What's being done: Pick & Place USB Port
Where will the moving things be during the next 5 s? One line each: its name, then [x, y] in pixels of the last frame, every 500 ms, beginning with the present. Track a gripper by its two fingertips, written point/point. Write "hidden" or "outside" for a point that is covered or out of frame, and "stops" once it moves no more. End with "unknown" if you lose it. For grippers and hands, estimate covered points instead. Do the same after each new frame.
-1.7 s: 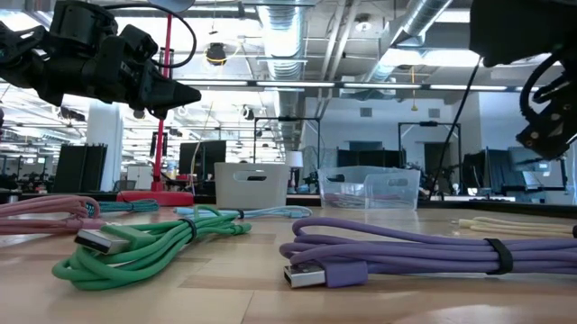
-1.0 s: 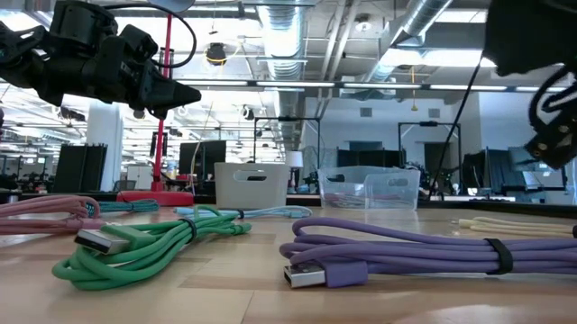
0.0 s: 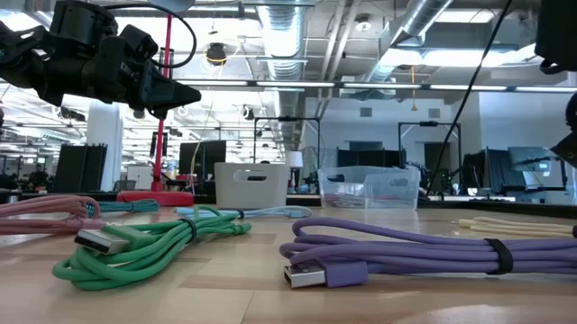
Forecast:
white USB cable: hidden hidden [509, 167] [417, 132] [321, 92] [302, 67] [284, 41] [284, 40] [287, 58] [268, 103] [253, 112]
robot's left gripper: [201, 97]/[200, 95] [201, 97]/[200, 95] [201, 97]/[200, 95] [202, 93]/[201, 91] [223, 89]/[221, 84] [272, 91]/[270, 81] [280, 81]/[277, 71] [279, 78]/[278, 73] [277, 82]/[277, 81] [255, 123]/[255, 123] [239, 133]/[240, 132]
robot's right gripper: outside outside [511, 154]/[511, 154] [384, 108]/[384, 108] [314, 67]/[314, 67] [295, 46]/[295, 46] [289, 22]/[289, 22] [289, 15]/[289, 15] [295, 30]/[295, 30] [332, 35]/[333, 37] [379, 48]/[379, 49]

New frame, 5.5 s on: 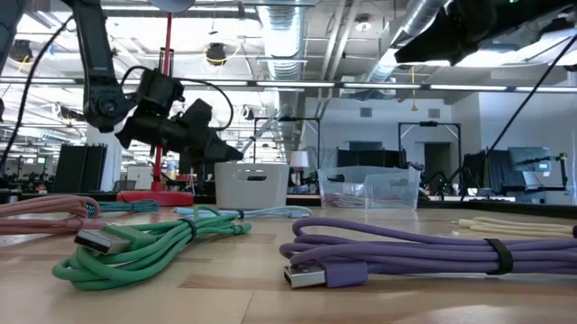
white USB cable: [261, 133] [270, 165] [271, 175] stops
robot's left gripper: [242, 159]/[243, 158] [243, 163]/[244, 162] [249, 137]/[250, 134] [229, 76]/[226, 71] [200, 103]/[198, 97] [160, 151]/[160, 147] [157, 144]/[157, 138] [180, 123]/[179, 117] [159, 162]/[161, 155] [131, 193]/[137, 185] [147, 208]/[154, 199]
robot's right gripper: [396, 58]/[396, 59] [399, 56]/[399, 57] [399, 56]/[399, 57] [401, 61]/[401, 62] [402, 63]/[402, 65] [402, 63]/[402, 65] [402, 63]/[402, 65] [402, 63]/[402, 65] [402, 63]/[402, 65] [406, 73]/[406, 75] [407, 76]/[407, 77]

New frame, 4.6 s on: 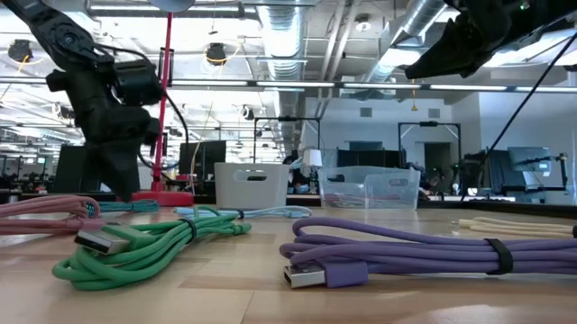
teal USB cable: [121, 206] [125, 206] [134, 197] [161, 150] [203, 105] [243, 76] [274, 70] [298, 72] [294, 75] [296, 75] [322, 102]
robot's left gripper: [128, 200]/[134, 192] [147, 210]/[153, 202] [151, 208]/[151, 207] [193, 147]/[193, 147] [229, 62]/[229, 62] [256, 53]/[256, 53] [285, 40]/[285, 40] [307, 35]/[307, 35] [306, 40]/[306, 39] [306, 40]/[306, 40] [295, 49]/[295, 47]
robot's right gripper: [406, 74]/[407, 76] [407, 76]/[408, 77] [408, 77]/[408, 78] [409, 80]/[409, 81] [397, 65]/[398, 67] [369, 69]/[371, 71] [339, 60]/[346, 67] [313, 64]/[320, 70] [293, 59]/[300, 64] [298, 62]/[299, 62] [309, 67]/[309, 67]

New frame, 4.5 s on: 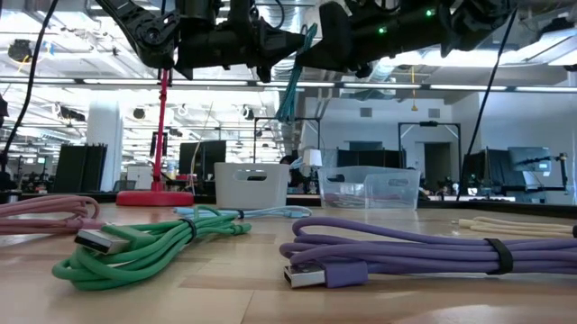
teal USB cable: [296, 75] [322, 102] [349, 129] [371, 153] [375, 169] [379, 192] stops
robot's left gripper: [306, 40]/[306, 40] [295, 49]/[295, 47] [254, 36]/[253, 33] [232, 29]/[231, 26] [232, 30]/[231, 27] [232, 29]/[231, 26] [232, 29]/[231, 27] [232, 30]/[231, 27] stops
robot's right gripper: [298, 62]/[299, 62] [309, 67]/[309, 67] [342, 92]/[342, 92] [365, 143]/[365, 143] [367, 162]/[368, 161] [363, 124]/[366, 123] [418, 99]/[419, 101] [484, 130]/[486, 134] [523, 179]/[527, 182] [513, 209]/[524, 216] [521, 234]/[522, 234]

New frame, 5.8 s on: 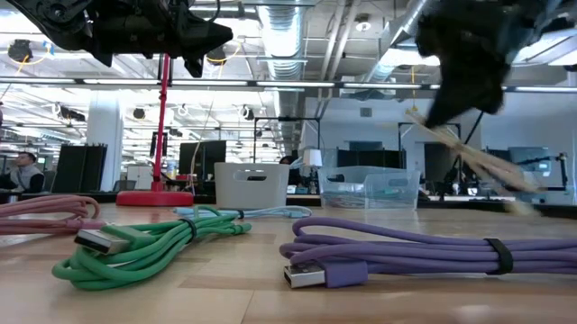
cream USB cable: [477, 162] [380, 100] [328, 61] [293, 51] [258, 56] [250, 58] [250, 61] [244, 79] [235, 111] [246, 155] [247, 171]
robot's left gripper: [232, 36]/[231, 33] [252, 57]/[251, 54] [254, 61]/[253, 54] [259, 73]/[257, 63] [260, 71]/[257, 61] [260, 70]/[257, 62] [258, 67]/[258, 67] [250, 92]/[250, 91] [241, 135]/[241, 134] [250, 166]/[250, 166] [248, 174]/[249, 173]
robot's right gripper: [431, 130]/[431, 130] [362, 69]/[362, 69] [323, 25]/[323, 25] [292, 25]/[292, 25] [257, 17]/[257, 17] [245, 27]/[245, 27] [248, 27]/[248, 27] [288, 6]/[289, 11] outside [393, 15]/[392, 17] [435, 8]/[435, 10]

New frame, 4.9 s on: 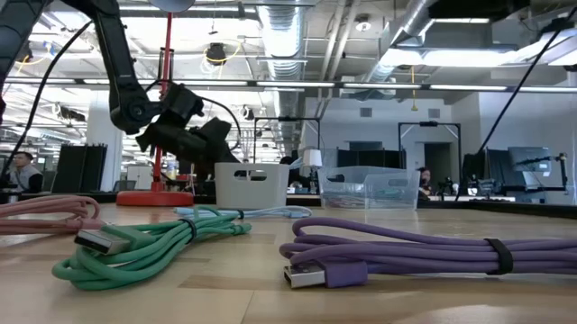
robot's left gripper: [249, 174]/[249, 174] [250, 162]/[253, 157] [239, 181]/[246, 173] [241, 144]/[246, 135] [252, 121]/[254, 110] [258, 103]/[256, 91] [252, 124]/[250, 112] [241, 154]/[244, 146] [246, 191]/[252, 184] [250, 211]/[255, 205] [254, 218]/[259, 213]
robot's right gripper: [431, 12]/[430, 14] [447, 24]/[447, 26] [448, 28]/[448, 29] [447, 28]/[448, 29] [447, 28]/[448, 29] [447, 28]/[448, 29] [437, 39]/[438, 39] stops

